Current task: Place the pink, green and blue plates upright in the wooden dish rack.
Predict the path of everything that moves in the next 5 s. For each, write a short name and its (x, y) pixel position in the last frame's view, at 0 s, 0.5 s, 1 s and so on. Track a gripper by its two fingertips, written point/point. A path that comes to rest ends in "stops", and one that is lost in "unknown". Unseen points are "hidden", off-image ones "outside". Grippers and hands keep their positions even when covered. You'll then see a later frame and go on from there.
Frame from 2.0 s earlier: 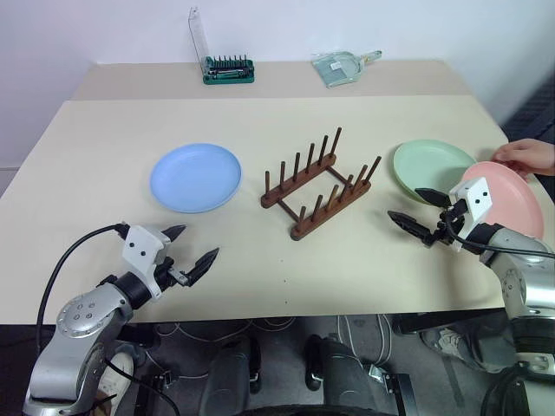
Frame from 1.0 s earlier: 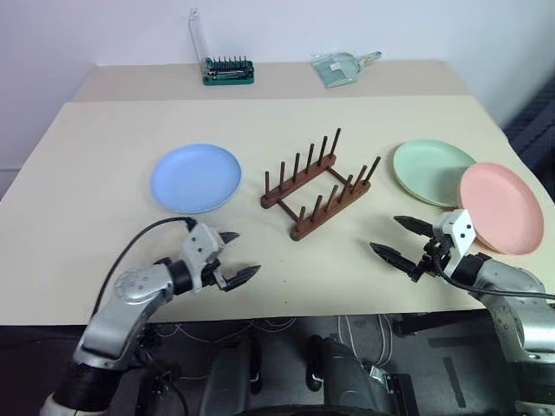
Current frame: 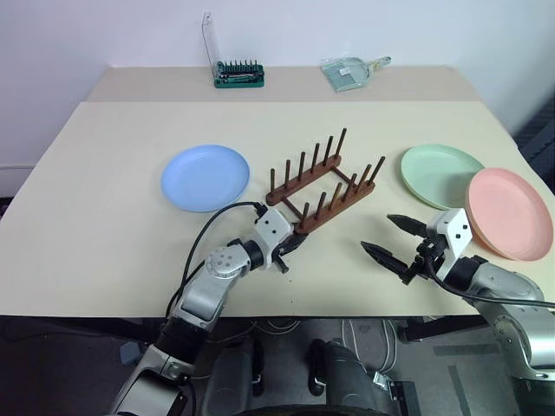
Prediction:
wooden dish rack: (323, 187) (331, 201) (335, 208) (338, 209) (335, 201) (334, 197) (334, 196) (335, 195) (335, 195) (329, 194) (331, 193)
pink plate: (509, 214) (508, 213) (507, 212) (509, 214) (509, 213) (508, 212) (508, 212) (509, 212) (510, 213) (510, 131) (434, 77)
left gripper: (301, 228)/(309, 233) (293, 232)/(300, 247) (278, 227)/(287, 255) (291, 250)/(295, 261) (297, 241)/(300, 248) (295, 237)/(298, 243) (293, 240)/(296, 246) (291, 243)/(294, 250) (289, 246)/(292, 253) (293, 242)/(296, 249) (284, 241)/(287, 248)
right gripper: (360, 242)/(387, 216) (374, 258)/(398, 232) (378, 262)/(402, 237) (380, 256)/(387, 247) (373, 239)/(376, 235) (389, 235)/(397, 229) (419, 237)/(437, 229) (450, 240)/(477, 228) (471, 235)/(481, 229) (477, 168)/(483, 164) (433, 101)/(440, 98)

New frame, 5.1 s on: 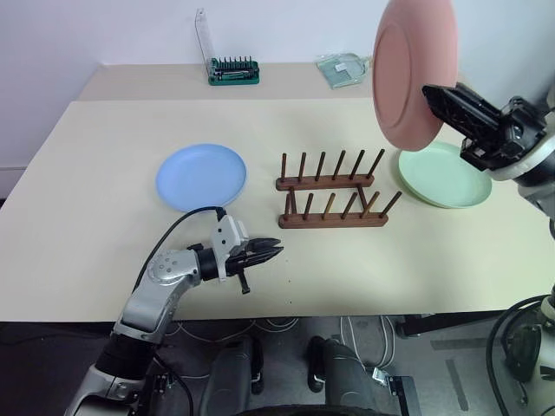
pink plate: (415, 69) (405, 103) (401, 132) (400, 151) (404, 159) (408, 165) stops
green plate: (445, 174) (443, 174) (442, 173) (441, 173) (441, 173) (441, 173) (448, 173) (469, 148) (469, 41) (401, 71) (354, 123)
right gripper: (422, 88)/(429, 86) (416, 115)/(422, 113) (413, 135)/(419, 133) (422, 154)/(436, 150) (440, 171)/(466, 160) (448, 188)/(479, 174) (428, 202)/(434, 194) (448, 176)/(453, 172) (453, 77)/(461, 73) (401, 93)/(407, 90) (361, 133)/(367, 131)

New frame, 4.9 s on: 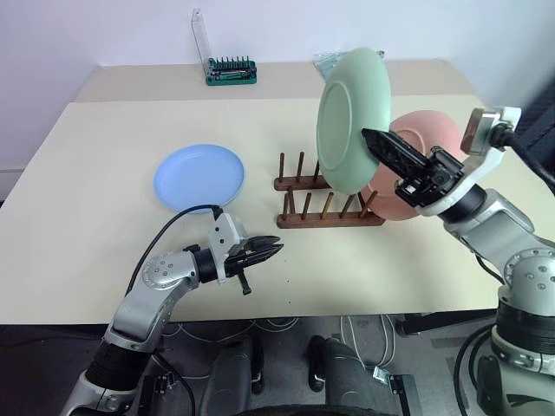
green plate: (354, 121) (354, 139) (349, 166) (347, 163) (343, 161) (348, 162) (344, 161) (347, 162) (344, 161) (343, 161) (338, 161)
blue plate: (199, 179) (199, 179) (199, 179) (199, 178) (195, 177) (198, 176) (194, 179) (188, 74) (267, 54) (264, 58) (261, 58)
left gripper: (281, 238)/(284, 244) (282, 238)/(286, 245) (282, 238)/(285, 245) (282, 238)/(285, 245) (213, 166)/(242, 183) (132, 172)/(144, 176) (149, 185)/(156, 187) (123, 75)/(131, 72) (192, 28)/(200, 25) (144, 31)/(178, 13) (31, 30)/(85, 0)
right gripper: (362, 131)/(368, 129) (360, 138)/(367, 136) (357, 142)/(366, 140) (364, 127)/(381, 120) (342, 133)/(372, 80) (303, 185)/(319, 127) (302, 197)/(317, 138) (284, 166)/(304, 105) (263, 155)/(271, 97) (257, 148)/(260, 118) (251, 140)/(249, 132)

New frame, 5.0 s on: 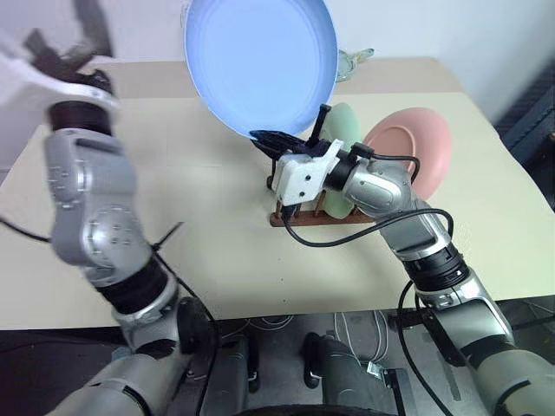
green plate: (338, 161) (336, 160) (333, 160) (332, 159) (332, 159) (352, 167) (360, 168) (356, 167) (349, 162) (340, 159) (336, 159)
blue plate: (261, 58) (268, 26) (275, 95) (283, 125) (286, 154) (286, 162) (294, 162) (290, 161) stops
left gripper: (31, 30)/(85, 0) (147, 154)/(192, 166) (205, 195)/(236, 217) (204, 196)/(236, 218) (206, 196)/(238, 218) (206, 195)/(238, 217) (208, 196)/(240, 218) (250, 211)/(274, 245) (247, 218)/(271, 251) (246, 220)/(271, 253) (256, 220)/(279, 254)
right gripper: (251, 140)/(249, 132) (255, 53)/(267, 45) (274, 89)/(280, 88) (282, 101)/(287, 100) (285, 112)/(290, 110) (277, 104)/(284, 101) (369, 87)/(388, 70) (398, 179)/(401, 173) (382, 179)/(384, 172) (367, 172)/(369, 167) (383, 166)/(384, 160)

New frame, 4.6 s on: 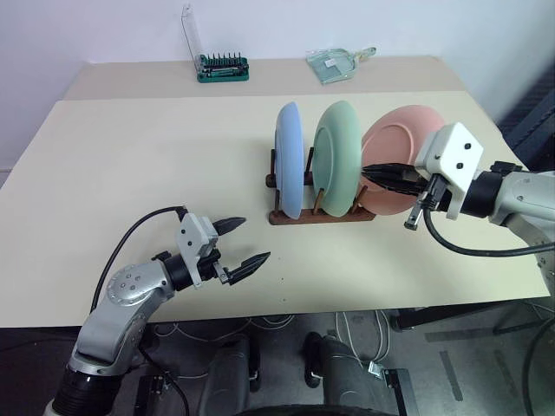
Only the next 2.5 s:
pink plate: (400, 160) (397, 160) (394, 159) (386, 158) (379, 157) (376, 156)
left gripper: (246, 219)/(271, 252) (258, 220)/(281, 255) (270, 221)/(291, 258) (268, 219)/(290, 256) (228, 206)/(255, 235) (191, 198)/(222, 221)
right gripper: (361, 173)/(362, 168) (388, 164)/(389, 158) (415, 154)/(416, 148) (424, 151)/(425, 146) (442, 169)/(445, 164) (455, 186)/(458, 182)

